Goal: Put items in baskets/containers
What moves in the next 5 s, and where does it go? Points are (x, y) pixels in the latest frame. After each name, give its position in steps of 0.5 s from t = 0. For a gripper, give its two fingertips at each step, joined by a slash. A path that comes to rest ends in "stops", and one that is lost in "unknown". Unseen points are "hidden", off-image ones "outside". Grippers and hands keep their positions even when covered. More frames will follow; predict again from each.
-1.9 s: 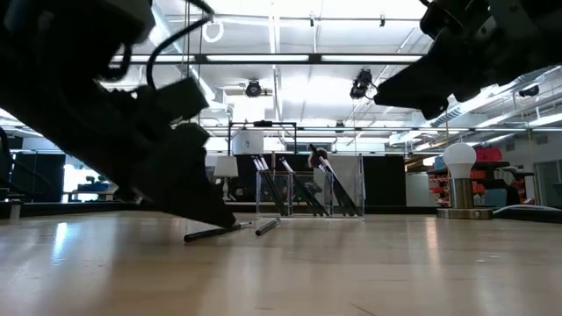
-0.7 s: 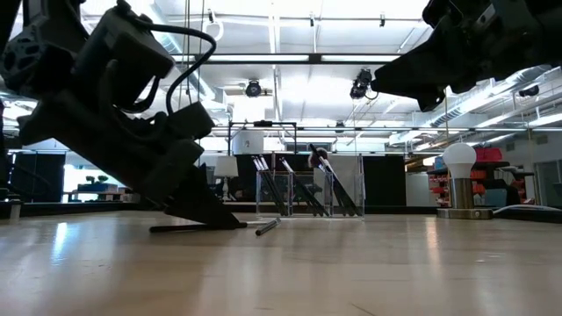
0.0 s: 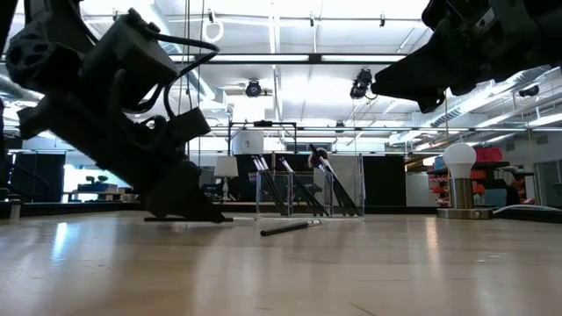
thin black makeup brush: (200, 219) (267, 131) (296, 82) (296, 82) (295, 82) (294, 83) (305, 93) (316, 102) (327, 111) (324, 131) (322, 150)
robot's left gripper: (219, 221)/(219, 222) (287, 133)/(288, 133) (313, 77)/(315, 76) (313, 76)/(315, 75) (313, 76)/(315, 75) (312, 78)/(314, 78) (312, 78)/(314, 77) (313, 78)/(315, 77) (295, 94)/(307, 95) (242, 176)/(255, 180) (244, 175)/(258, 175)
robot's right gripper: (376, 80)/(372, 89) (346, 148)/(347, 156) (327, 89)/(323, 105) (321, 81)/(321, 93) (325, 60)/(323, 74) (324, 69)/(323, 80) (325, 66)/(323, 82) (324, 70)/(324, 71) (343, 92)/(343, 92) (342, 73)/(342, 73) (317, 124)/(318, 124)

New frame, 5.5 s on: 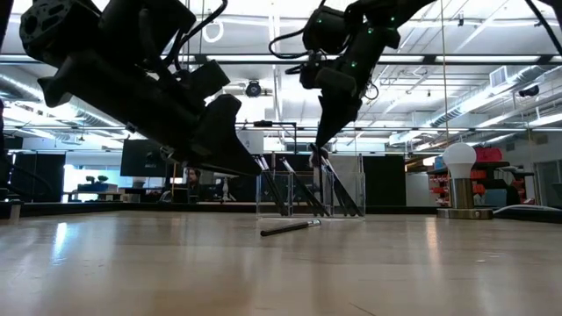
thin black makeup brush: (320, 169) (321, 183) (306, 187) stops
black makeup brush with silver ferrule: (291, 228) (291, 228) (291, 228) (291, 228) (284, 227) (277, 226) (275, 225) (273, 225) (286, 225) (321, 226) (344, 228)
robot's left gripper: (244, 173)/(258, 173) (246, 172)/(260, 171) (246, 172)/(260, 171) (246, 172)/(259, 171) (268, 179)/(280, 176) (282, 222)/(297, 228) (257, 246)/(269, 254) (275, 253)/(277, 256) (283, 246)/(284, 247) (341, 129)/(341, 129) (331, 150)/(333, 150)
robot's right gripper: (319, 145)/(320, 145) (320, 160)/(321, 161) (306, 143)/(311, 146) (305, 92)/(310, 96) (379, 138)/(378, 141) (375, 141)/(375, 143) (371, 135)/(372, 137) (368, 130)/(369, 133) (378, 146)/(377, 148) (404, 165)/(401, 173) (387, 140)/(383, 151)

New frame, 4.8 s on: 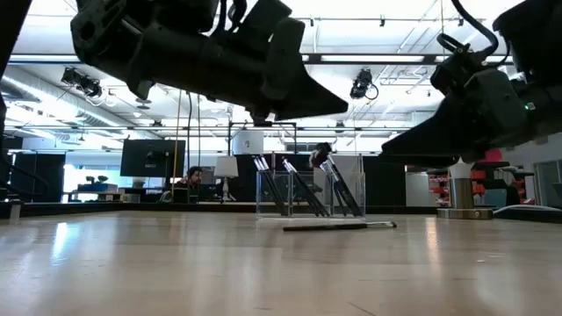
black makeup brush with silver ferrule: (340, 226) (352, 230) (361, 233) (355, 232) (341, 231) (323, 229) (321, 224) (351, 197) (386, 79) (410, 34) (410, 35)
robot's left gripper: (345, 108)/(345, 107) (325, 201)/(333, 201) (323, 227)/(331, 228) (356, 201)/(377, 200) (315, 231)/(338, 234) (303, 257)/(320, 262) (302, 270)/(304, 271) (340, 215)/(342, 215) (400, 70)/(402, 69) (418, 28)/(421, 26) (418, 29)/(421, 26)
robot's right gripper: (382, 150)/(379, 159) (405, 111)/(396, 126) (409, 106)/(400, 120) (454, 110)/(431, 123) (528, 113)/(484, 126) (536, 106)/(490, 121) (539, 105)/(492, 121) (535, 151)/(494, 161) (495, 96)/(465, 116) (451, 14)/(430, 45) (446, 4)/(436, 19)

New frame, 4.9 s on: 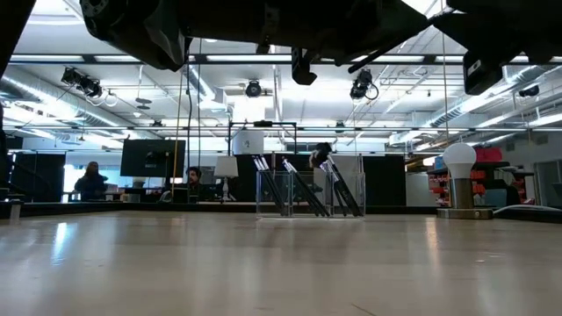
black makeup brush with silver ferrule: (410, 34) (407, 39) (393, 77) (370, 89) (360, 117) (353, 148) (346, 180) (344, 186) stops
robot's left gripper: (418, 28)/(421, 26) (415, 32)/(422, 27) (337, 66)/(373, 55) (252, 176)/(278, 173) (254, 181)/(278, 176) (254, 181)/(278, 176) (255, 181)/(280, 174) (256, 180)/(280, 174) (256, 180)/(281, 173) (258, 175)/(283, 167) (260, 174)/(284, 166)
robot's right gripper: (449, 1)/(436, 20) (435, 14)/(434, 15) (418, 43)/(418, 43) (374, 67)/(374, 67) (350, 112)/(350, 112) (347, 148)/(347, 148) (342, 154)/(344, 155) (358, 104)/(360, 108) (457, 51)/(450, 60) (454, 23)/(453, 24) (436, 63)/(436, 63)

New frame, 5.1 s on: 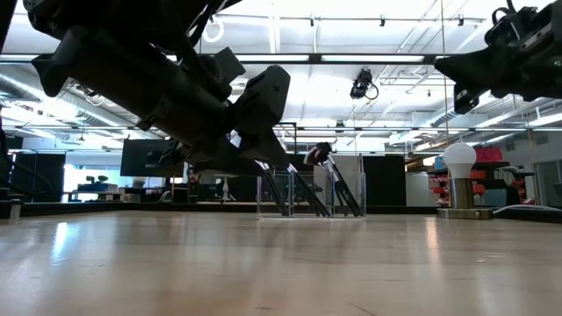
robot's left gripper: (261, 172)/(286, 164) (264, 171)/(289, 162) (330, 104)/(339, 97) (323, 72)/(323, 72) (254, 97)/(254, 97) (213, 114)/(213, 113) (202, 101)/(202, 101) (188, 78)/(188, 78) (163, 77)/(163, 77) (149, 88)/(149, 88) (142, 88)/(141, 87)
robot's right gripper: (436, 64)/(436, 65) (430, 103)/(429, 104) (432, 92)/(432, 93) (438, 69)/(437, 70) (437, 70)/(436, 71) (443, 86)/(442, 87) stops

